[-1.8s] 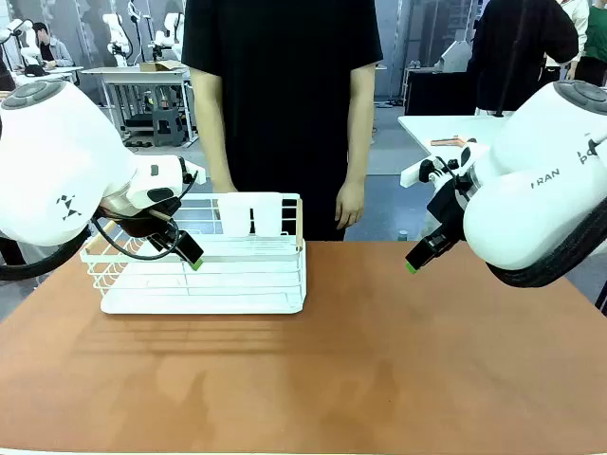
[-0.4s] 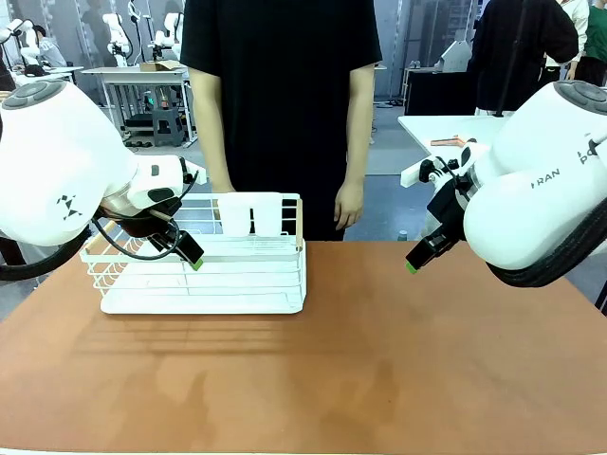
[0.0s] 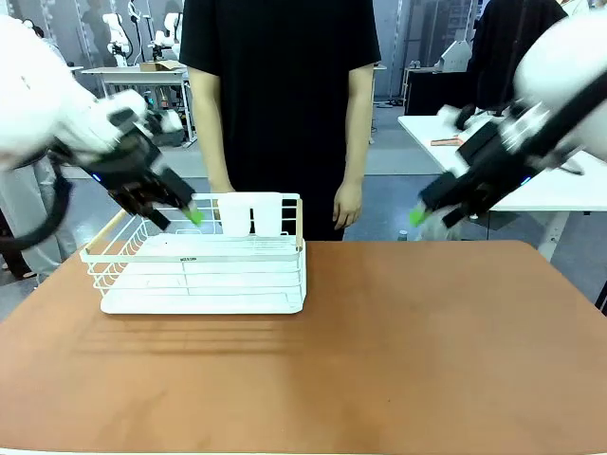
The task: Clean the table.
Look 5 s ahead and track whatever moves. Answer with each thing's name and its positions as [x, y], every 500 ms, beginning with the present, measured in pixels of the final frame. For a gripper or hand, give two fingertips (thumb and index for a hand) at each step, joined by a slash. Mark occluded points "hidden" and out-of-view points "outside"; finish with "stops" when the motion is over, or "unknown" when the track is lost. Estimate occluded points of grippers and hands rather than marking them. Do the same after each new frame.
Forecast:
pink lint roller: [456, 141] [456, 141] [456, 141] [456, 141] [456, 141] [456, 141] [456, 141] [459, 130] [463, 112] [436, 112] [382, 138]
hand on the left: [232, 217]/[227, 228] [230, 216]/[225, 227] [228, 216]/[222, 226] [226, 215]/[220, 226] [232, 217]/[228, 227] [268, 213]/[265, 223] [342, 199]/[336, 209] [360, 195]/[353, 205] [341, 197]/[335, 207] [299, 199]/[294, 209] [242, 204]/[236, 215]
hand on the right: [334, 220]/[336, 229] [333, 219]/[335, 228] [329, 218]/[331, 227] [326, 217]/[328, 226] [331, 204]/[333, 213] [361, 180]/[365, 186] [420, 147]/[429, 151] [451, 124]/[460, 127] [464, 106]/[471, 110] [445, 105]/[451, 112] [398, 129]/[404, 139]
robot's left gripper: [204, 223]/[173, 226] [99, 127]/[98, 170] outside outside outside stops
robot's right gripper: [445, 225]/[414, 221] [516, 166]/[518, 117] outside outside stops

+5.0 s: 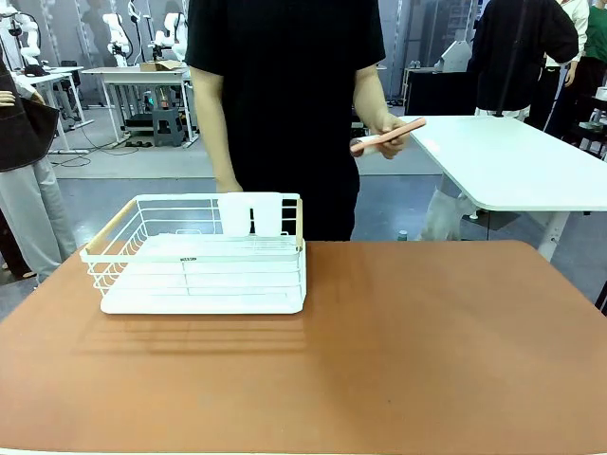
pink lint roller: [382, 138] [461, 155] [475, 164] [472, 165] [468, 167] [466, 168] [465, 166] [465, 165] [465, 165] [468, 168] [469, 170]
hand on the left: [242, 204]/[236, 215] [258, 209]/[252, 220] [270, 210]/[265, 222] [268, 210]/[262, 222] [266, 210]/[260, 222] [263, 210]/[257, 222] [259, 210]/[253, 222] [255, 210]/[249, 222] stops
hand on the right: [398, 129]/[404, 139] [482, 141]/[487, 155] [496, 148]/[504, 161] [490, 150]/[500, 162] [484, 153]/[495, 163] [479, 154]/[492, 164] [478, 153]/[493, 163] [477, 152]/[494, 162] [476, 152]/[496, 161] stops
robot's right gripper: outside outside outside outside outside outside outside [563, 172]/[539, 117] [526, 180]/[505, 127] [511, 184]/[494, 132] [496, 178]/[486, 147]

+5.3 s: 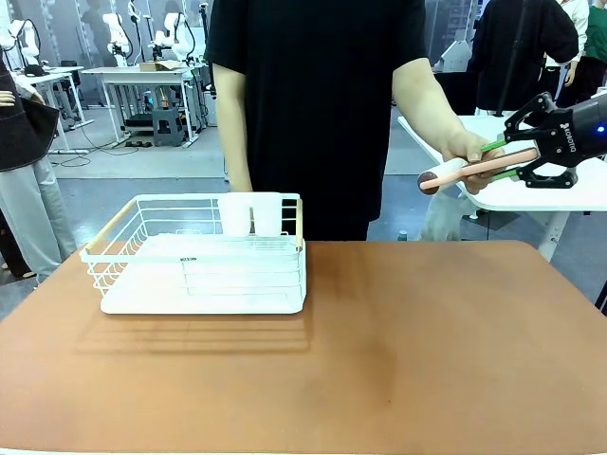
white dish rack: [202, 257] [202, 257] [202, 257] [202, 257] [202, 257] [205, 252] [221, 228] [276, 185] [287, 176] [273, 159] [277, 152]
pink lint roller: [469, 171] [469, 170] [469, 170] [469, 170] [469, 170] [469, 170] [469, 170] [469, 170] [469, 170] [460, 174] [424, 181]
hand on the left: [252, 210]/[247, 222] [252, 210]/[246, 222] [248, 207]/[243, 219] [241, 207]/[235, 219] [191, 219]/[182, 230] [127, 219]/[133, 234] [145, 187]/[152, 214] [193, 159]/[199, 180] [209, 156]/[212, 177] [195, 142]/[203, 160] [204, 133]/[211, 151]
hand on the right: [477, 157]/[498, 166] [476, 157]/[495, 166] [415, 202]/[425, 211] [377, 220]/[379, 229] [335, 223]/[336, 235] [294, 223]/[311, 252] [315, 206]/[329, 237] [354, 168]/[367, 194] [356, 163]/[368, 186] [343, 147]/[351, 169] [342, 140]/[351, 162]
robot's right gripper: [491, 172]/[485, 156] [488, 170]/[484, 158] [489, 169]/[485, 158] [489, 169]/[485, 158] [489, 169]/[485, 158] [489, 169]/[485, 158] [489, 169]/[485, 158] [489, 169]/[485, 158] [489, 169]/[485, 158] [488, 170]/[484, 158] [449, 171]/[444, 162]

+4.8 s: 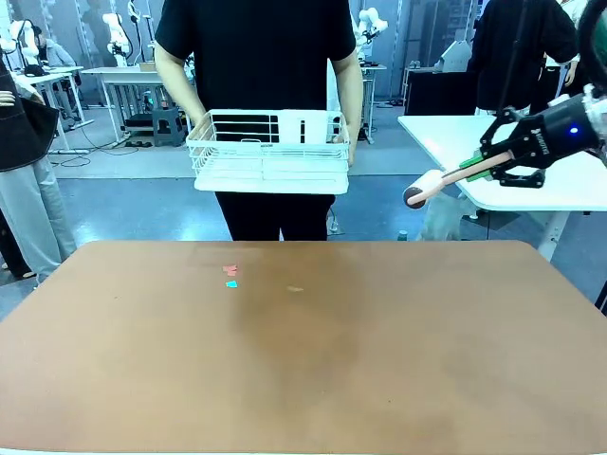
white dish rack: [270, 154] [287, 150] [296, 152] stops
pink lint roller: [448, 180] [388, 183] [333, 232] [323, 242] [310, 248] [294, 256] [283, 265] [276, 268] [240, 270] [196, 271] [187, 270]
red paper scrap: [230, 270] [230, 270] [230, 270] [230, 270] [230, 270] [230, 270] [230, 270] [230, 270] hidden [171, 264] [171, 264]
hand on the left: [196, 134]/[205, 152] [214, 132]/[220, 150] [224, 133]/[229, 151] stops
hand on the right: [338, 140]/[346, 164] [349, 138]/[359, 158] [360, 138]/[369, 158] stops
robot's right gripper: [466, 177]/[461, 167] [401, 180]/[395, 172] [339, 233]/[333, 227] [341, 234]/[335, 228] [337, 234]/[331, 228] [310, 248]/[304, 242] [300, 258]/[294, 252] [292, 261]/[287, 255] [265, 262]/[259, 256] [208, 266]/[202, 259] [204, 263]/[199, 257]

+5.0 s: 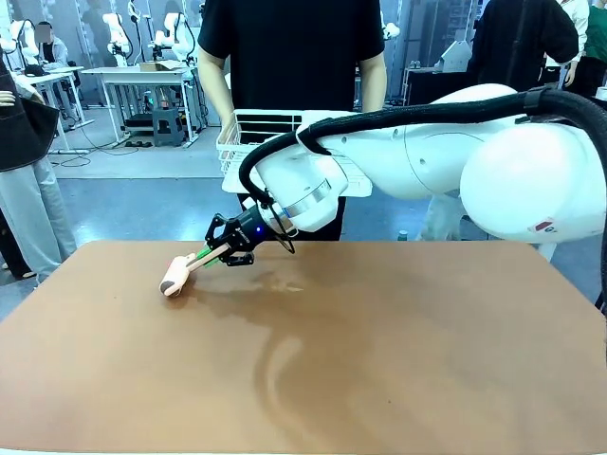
white dish rack: [297, 154] [295, 155] [293, 155] [292, 155] [290, 156] [285, 158] [287, 171] [295, 209] [294, 249] [287, 267] [287, 267]
pink lint roller: [187, 270] [196, 221] [232, 218] [385, 227] [484, 237] [503, 247] stops
red paper scrap: [171, 264] [175, 215] [208, 217] [357, 231] [454, 244] [472, 256] stops
hand on the left: [226, 134]/[231, 152] [223, 135]/[229, 153] [219, 136]/[226, 154] [217, 137]/[223, 155] [213, 139]/[219, 157] [207, 143]/[213, 162] [203, 155]/[211, 174] [201, 188]/[208, 207] [195, 209]/[203, 228] [192, 211]/[194, 227] [226, 203]/[222, 214]
hand on the right: [361, 139]/[371, 159] [360, 140]/[371, 159] [358, 141]/[367, 160] [356, 142]/[365, 161] [352, 144]/[362, 163] [346, 147]/[358, 166] [350, 158]/[362, 176] [364, 193]/[383, 213] [377, 219]/[398, 243] [393, 232]/[402, 254] [377, 213]/[383, 226]
robot's right gripper: [204, 263]/[199, 257] [215, 214]/[209, 207] [253, 210]/[246, 203] [408, 196]/[398, 194] [522, 225]/[508, 224] stops

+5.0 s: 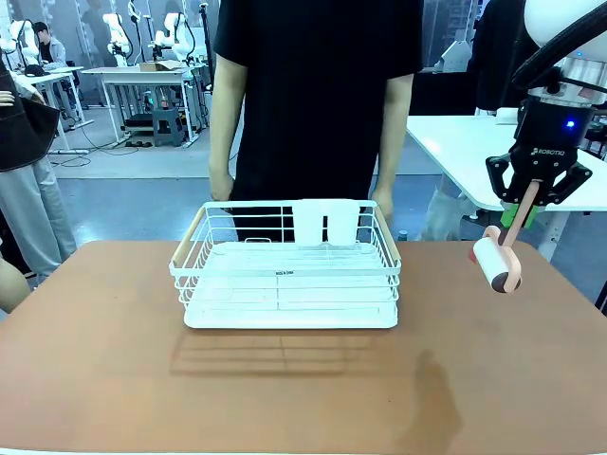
pink lint roller: [503, 247] [503, 247] [492, 246] [481, 245] [478, 242] [475, 261] [474, 271] [474, 278] [477, 283] [478, 304] [478, 304]
hand on the left: [226, 203]/[222, 214] [235, 214]/[232, 227] [238, 210]/[235, 221] [240, 207]/[237, 216] [254, 206]/[251, 217] [248, 204]/[245, 215] [247, 204]/[244, 214] [245, 204]/[242, 214] [244, 204]/[241, 214] [249, 204]/[247, 215] [265, 204]/[261, 215]
hand on the right: [377, 213]/[383, 226] [342, 206]/[347, 217] [339, 202]/[343, 214] [336, 199]/[340, 211] [341, 197]/[345, 209] [341, 197]/[345, 209] [337, 197]/[341, 209] [334, 198]/[339, 209] [334, 198]/[338, 209] [339, 198]/[342, 209] [352, 199]/[356, 210]
robot's right gripper: [522, 225]/[508, 223] [522, 225]/[508, 223] [523, 226]/[509, 224] [497, 228]/[488, 223] [489, 227]/[485, 219] [485, 251]/[482, 243] [484, 259]/[481, 251] [490, 270]/[478, 241] [501, 271]/[485, 240] [529, 260]/[506, 231] [529, 258]/[507, 229]

